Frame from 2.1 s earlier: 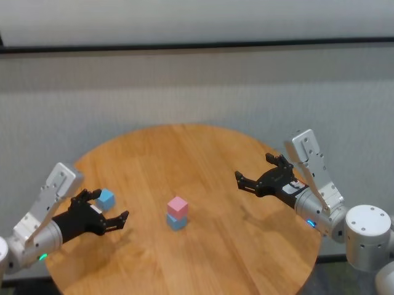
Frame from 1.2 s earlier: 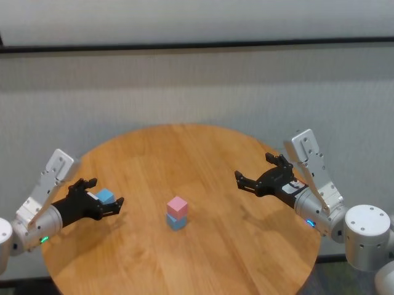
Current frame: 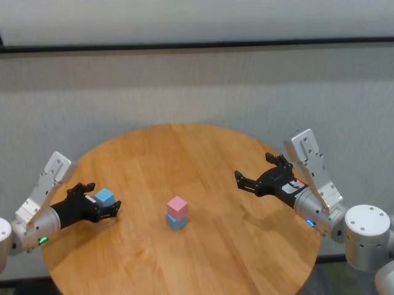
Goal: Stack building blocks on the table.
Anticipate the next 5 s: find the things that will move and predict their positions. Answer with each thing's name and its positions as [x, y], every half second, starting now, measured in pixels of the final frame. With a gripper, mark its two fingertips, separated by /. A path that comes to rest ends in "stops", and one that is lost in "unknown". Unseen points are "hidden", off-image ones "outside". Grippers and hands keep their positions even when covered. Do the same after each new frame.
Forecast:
light blue cube block: [105, 199] [105, 199] [105, 199] [106, 200] [105, 202] [119, 197] [137, 202] [146, 195] [154, 189] [159, 187] [161, 190]
robot's left gripper: [94, 182]/[119, 199] [96, 183]/[120, 201] [97, 185]/[120, 201] [102, 187]/[118, 200] [104, 190]/[115, 199] [116, 187]/[125, 196] [134, 187]/[143, 198] [146, 185]/[155, 196] [154, 177]/[163, 187] [159, 175]/[168, 185] [160, 177]/[170, 187]

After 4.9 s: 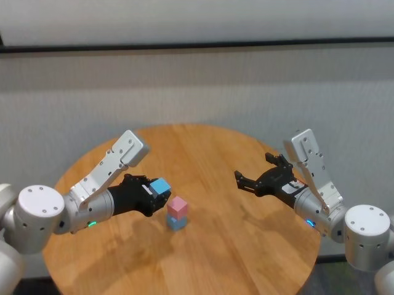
light blue cube block: [160, 190] [165, 190] [170, 193] [173, 194] [176, 194] [179, 197] [179, 197] [178, 197] stops
robot's left gripper: [160, 177]/[169, 187] [165, 178]/[174, 188] [169, 181]/[179, 191] [171, 184]/[181, 193] [176, 183]/[185, 192] [178, 185]/[188, 194] [179, 187]/[188, 196] [179, 186]/[188, 195] [177, 185]/[188, 194] [174, 180]/[190, 194] [164, 162]/[187, 182]

